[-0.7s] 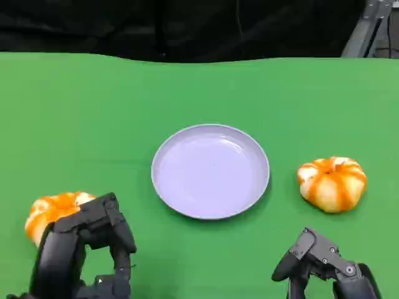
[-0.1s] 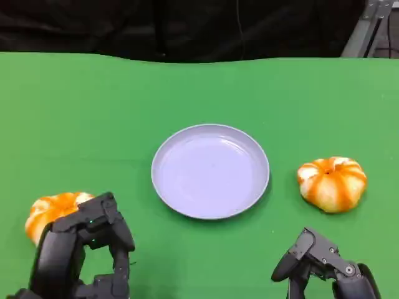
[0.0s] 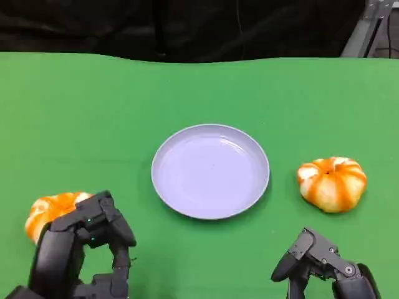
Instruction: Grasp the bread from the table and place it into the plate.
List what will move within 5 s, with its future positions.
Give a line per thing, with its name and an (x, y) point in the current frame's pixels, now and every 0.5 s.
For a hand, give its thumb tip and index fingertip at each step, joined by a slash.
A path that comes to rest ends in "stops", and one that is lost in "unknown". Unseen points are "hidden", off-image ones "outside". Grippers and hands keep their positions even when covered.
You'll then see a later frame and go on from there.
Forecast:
orange striped bread roll: (63, 220) (63, 220) (63, 220) (86, 205) (125, 181) (163, 156) (203, 159) (216, 151) (219, 152) stops
left robot hand: (115, 234)/(133, 244) (99, 238)/(112, 216) (83, 242)/(91, 189) (93, 231)/(102, 170) (122, 208)/(133, 157) (150, 185)/(165, 143) (191, 187)/(205, 148) (207, 183)/(218, 135) (198, 196)/(208, 151) (144, 209)/(162, 195) (125, 231)/(143, 236)
right robot hand: (302, 267)/(274, 278) (301, 264)/(273, 275) (300, 260)/(272, 272) (298, 260)/(271, 272) (296, 261)/(269, 274) (294, 263)/(267, 276) (293, 265)/(265, 278) (293, 265)/(266, 278) (296, 264)/(269, 277) (297, 265)/(270, 279) (305, 268)/(280, 280)

